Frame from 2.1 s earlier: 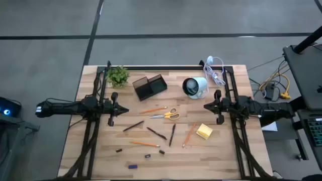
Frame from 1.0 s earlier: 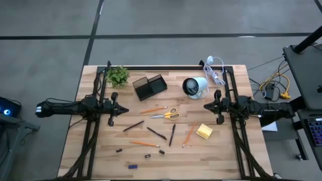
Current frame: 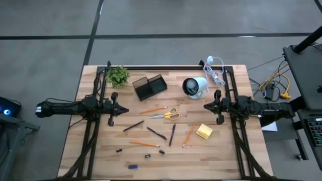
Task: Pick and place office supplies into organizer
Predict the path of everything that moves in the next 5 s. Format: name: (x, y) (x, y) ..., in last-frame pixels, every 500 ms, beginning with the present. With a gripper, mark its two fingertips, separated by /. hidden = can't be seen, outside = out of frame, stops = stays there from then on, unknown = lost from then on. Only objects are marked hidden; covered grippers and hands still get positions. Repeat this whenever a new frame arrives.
robot's left gripper: (129, 111)/(129, 111) (129, 111)/(129, 111) (129, 111)/(129, 111) (129, 110)/(129, 110) (110, 92)/(110, 92) (109, 86)/(109, 86) (120, 86)/(119, 88) (118, 80)/(116, 84) (120, 85)/(118, 90) (126, 88)/(124, 92) (127, 89)/(125, 93)
robot's right gripper: (203, 107)/(203, 106) (203, 107)/(203, 106) (203, 106)/(203, 106) (207, 102)/(207, 102) (215, 88)/(215, 88) (217, 87)/(217, 86) (217, 88)/(216, 86) (226, 88)/(223, 85) (216, 90)/(213, 87) (202, 98)/(201, 95) (198, 114)/(199, 111)

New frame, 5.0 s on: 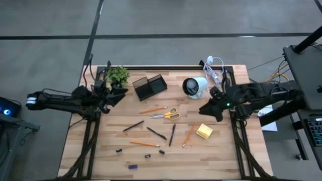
robot's right gripper: (198, 114)/(199, 111) (194, 130)/(195, 127) (198, 131)/(200, 129) (200, 136)/(203, 131) (200, 137)/(203, 132) (199, 134)/(203, 129) (201, 137)/(204, 131) (202, 136)/(205, 130) (203, 135)/(205, 130) (204, 133)/(204, 133) (203, 136)/(203, 136)

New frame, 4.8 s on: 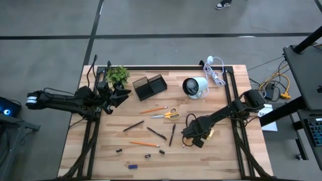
yellow sticky note pad: (206, 133) (202, 135) hidden (191, 134) hidden hidden hidden (188, 140) hidden hidden (180, 131)
orange pencil: (190, 134) (190, 134) (190, 134) (190, 134) hidden hidden hidden (189, 135) (187, 138) (186, 140) (185, 141)
robot's right gripper: (205, 135)/(205, 135) (199, 136)/(199, 136) (196, 134)/(196, 134) (189, 131)/(189, 131) (186, 141)/(186, 137) (189, 146)/(190, 136) (190, 145)/(191, 137) (190, 144)/(191, 138) (191, 142)/(191, 142) (191, 142)/(191, 142) (186, 137)/(186, 137)

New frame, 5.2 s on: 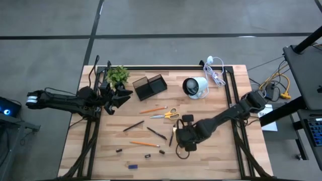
yellow sticky note pad: (180, 131) (170, 117) (164, 104) (161, 94) (159, 86) (157, 82) stops
robot's right gripper: (183, 132)/(183, 132) (174, 120)/(174, 120) (168, 105)/(168, 105) (165, 95)/(165, 95) (165, 85)/(165, 85) (161, 83)/(161, 83) (160, 84)/(160, 84) (159, 81)/(159, 81) (158, 80)/(158, 80) (159, 78)/(159, 78) (160, 82)/(159, 82)

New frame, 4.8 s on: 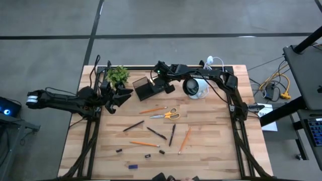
robot's right gripper: (159, 80)/(159, 80) (159, 82)/(159, 81) (159, 81)/(158, 81) (158, 82)/(158, 82) (159, 82)/(159, 82) (159, 82)/(159, 82) (161, 83)/(161, 83) stops

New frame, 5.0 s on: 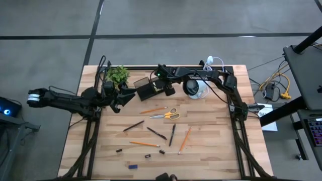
robot's left gripper: (136, 89)/(134, 92) (136, 89)/(134, 92) (136, 89)/(134, 92) (136, 89)/(134, 92) (137, 89)/(136, 93) (140, 89)/(139, 93) (140, 89)/(138, 93) (140, 89)/(139, 93) (143, 96)/(143, 100) (138, 95)/(138, 100) (137, 95)/(137, 100)
robot's right gripper: (162, 85)/(160, 80) (159, 81)/(159, 76) (162, 76)/(163, 70) (174, 78)/(175, 72) (180, 86)/(180, 80) (180, 87)/(180, 81) (180, 87)/(180, 81) (180, 87)/(180, 82) (179, 87)/(180, 83) (179, 93)/(180, 90) (181, 101)/(182, 99)

